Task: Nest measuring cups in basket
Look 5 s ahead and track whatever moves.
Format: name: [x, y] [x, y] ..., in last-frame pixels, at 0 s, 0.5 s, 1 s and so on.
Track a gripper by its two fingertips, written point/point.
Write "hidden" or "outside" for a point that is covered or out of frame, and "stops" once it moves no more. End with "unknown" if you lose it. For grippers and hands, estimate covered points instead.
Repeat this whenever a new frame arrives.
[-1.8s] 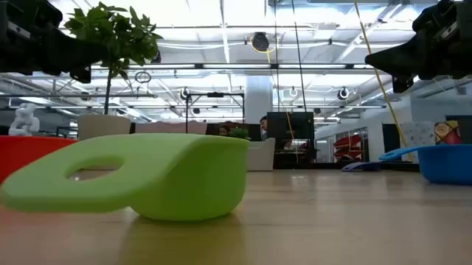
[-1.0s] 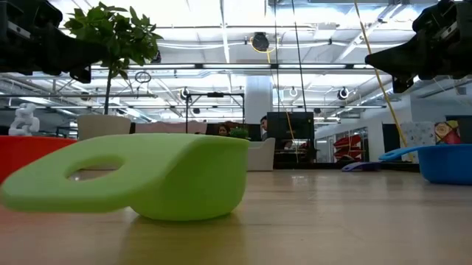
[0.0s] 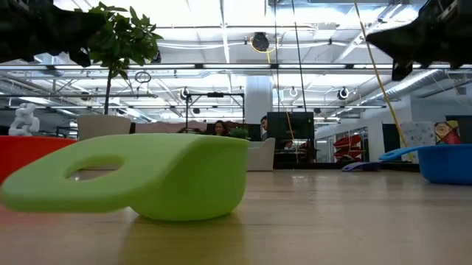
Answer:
robot's left gripper: [105, 18]/[104, 18] [110, 20]/[109, 19] outside outside [117, 13]/[110, 6] [110, 14]/[104, 7] [106, 21]/[101, 13] [101, 46]/[94, 39] [101, 45]/[95, 39] [101, 45]/[96, 39] [107, 40]/[102, 34]
robot's right gripper: [369, 37]/[369, 37] [364, 2]/[362, 9] outside [228, 13]/[229, 19] [179, 15]/[179, 22] [120, 6]/[122, 14] [98, 25]/[101, 30] [116, 91]/[117, 90] [167, 124]/[164, 122] [109, 66]/[109, 68] [70, 69]/[74, 71]

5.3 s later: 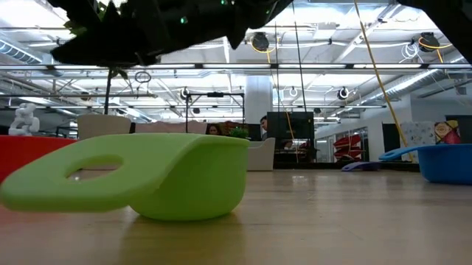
yellow measuring cup: hidden hidden hidden hidden [233, 163] [239, 163] [240, 162] [239, 160] [250, 160] [254, 161] [254, 161]
robot's left gripper: [109, 38]/[104, 32] [91, 51]/[85, 44] [92, 51]/[87, 46] [93, 52]/[88, 46] [95, 51]/[90, 45] [95, 50]/[90, 45] [95, 50]/[90, 45] [95, 50]/[90, 44] [95, 50]/[90, 44] [95, 50]/[90, 44] [100, 48]/[95, 43]
robot's right gripper: [50, 57]/[57, 61] [54, 65]/[60, 69] [137, 121]/[137, 120] [211, 119]/[203, 120] [236, 163]/[228, 160] [237, 163]/[237, 163] [243, 169]/[243, 169] [249, 175]/[249, 174] [244, 150]/[241, 148] [203, 104]/[198, 103] [130, 80]/[131, 79]

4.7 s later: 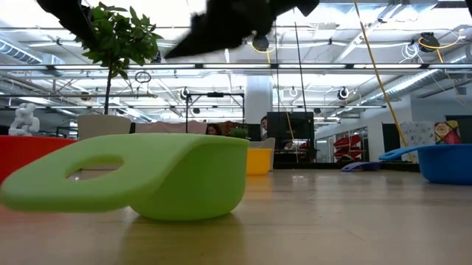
red measuring cup: [34, 162] [34, 162] [34, 162] [34, 162] [34, 162] [39, 162] [62, 159] [71, 158] [71, 158] [77, 158] [108, 158]
robot's left gripper: [100, 48]/[95, 43] [96, 49]/[91, 43] [29, 74]/[22, 67] outside outside [12, 153]/[3, 152] [76, 140]/[73, 137] [63, 130]/[59, 131] [28, 145]/[21, 142] [46, 169]/[37, 169] [104, 159]/[101, 156]
robot's right gripper: [158, 53]/[156, 55] [103, 71]/[106, 71] [111, 81]/[114, 81] [112, 82]/[115, 82] [120, 71]/[123, 71] [127, 60]/[130, 61] [158, 99]/[156, 97] [161, 101]/[158, 100] [163, 110]/[160, 108] [162, 110]/[160, 108] [161, 107]/[156, 105]

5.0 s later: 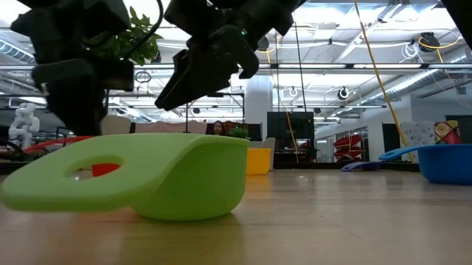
red measuring cup: [108, 158] [127, 158] [127, 158] [127, 158] [131, 155] [161, 148] [184, 154] [219, 158] [247, 154] [255, 157] [254, 160]
robot's left gripper: [104, 159]/[101, 156] [129, 151]/[128, 149] [139, 108]/[138, 105] [148, 56]/[147, 50] [147, 59]/[146, 53] [144, 62]/[143, 56] stops
robot's right gripper: [161, 107]/[156, 105] [171, 120]/[164, 118] [166, 126]/[160, 123] [163, 126]/[156, 124] [171, 149]/[163, 145] [194, 168]/[185, 162] [197, 170]/[193, 167] [233, 174]/[233, 173] [261, 159]/[261, 159] [276, 177]/[274, 176] [270, 151]/[256, 150]

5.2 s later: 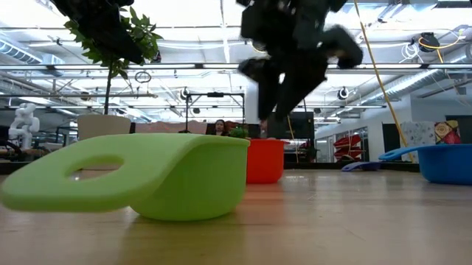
blue measuring cup: [443, 163] [443, 163] [443, 163] [443, 163] [443, 163] [428, 154] [351, 112] [281, 90] [253, 105] [246, 113] [250, 130]
robot's right gripper: [278, 117]/[263, 117] [380, 120]/[364, 123] [450, 114]/[430, 120] outside/[455, 121] outside outside [376, 101]/[376, 101] [282, 96]/[282, 96] [256, 107]/[256, 107] [253, 128]/[253, 128] [257, 129]/[255, 130]

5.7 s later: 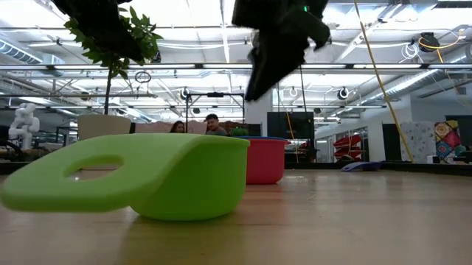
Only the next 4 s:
yellow measuring cup: hidden hidden hidden hidden hidden [260, 143] [259, 120] [267, 79] [255, 91]
robot's left gripper: [143, 61]/[141, 55] [143, 67]/[143, 62] [147, 73]/[146, 69] [148, 74]/[147, 69] [148, 74]/[147, 69] [148, 74]/[147, 69] [148, 74]/[147, 70] [160, 68]/[160, 63] [161, 66]/[162, 61]
robot's right gripper: [249, 96]/[245, 97] [256, 115]/[254, 114] [257, 137]/[256, 136] [257, 144]/[255, 143] [258, 153]/[256, 151] [270, 164]/[269, 164] [275, 117]/[275, 117] [287, 87]/[287, 87] [280, 102]/[280, 102]

